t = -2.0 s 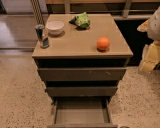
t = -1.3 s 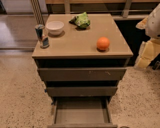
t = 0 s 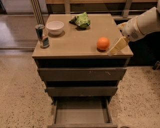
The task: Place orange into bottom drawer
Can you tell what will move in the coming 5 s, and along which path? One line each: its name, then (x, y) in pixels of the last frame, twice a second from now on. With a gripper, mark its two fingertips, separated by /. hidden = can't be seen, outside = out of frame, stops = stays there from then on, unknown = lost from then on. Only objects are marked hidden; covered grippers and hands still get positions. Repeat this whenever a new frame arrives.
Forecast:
robot gripper: (109, 54)/(117, 26) (108, 56)/(117, 27) (105, 58)/(115, 29) (101, 58)/(113, 30) (100, 56)/(112, 30) (100, 54)/(112, 30) (100, 52)/(111, 31) (100, 47)/(107, 35) (100, 47)/(106, 36) (100, 47)/(106, 36) (102, 52)/(105, 38)

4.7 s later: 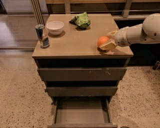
orange: (104, 43) (105, 48) (105, 51) (104, 58) (102, 73) (100, 89) (98, 105) (97, 106) (96, 107) (92, 108) (92, 108)
robot gripper: (100, 48)/(106, 36) (102, 54)/(105, 40) (104, 58)/(105, 43) (103, 65)/(105, 49) (101, 81)/(102, 65) (99, 96)/(99, 82) (98, 112)/(97, 98) (97, 112)/(96, 100) (96, 113)/(95, 101) (92, 113)/(92, 102) (91, 113)/(91, 103)

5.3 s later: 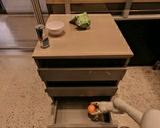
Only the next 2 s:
robot gripper: (91, 114)/(91, 103) (90, 115)/(90, 104) (90, 115)/(89, 105) stops

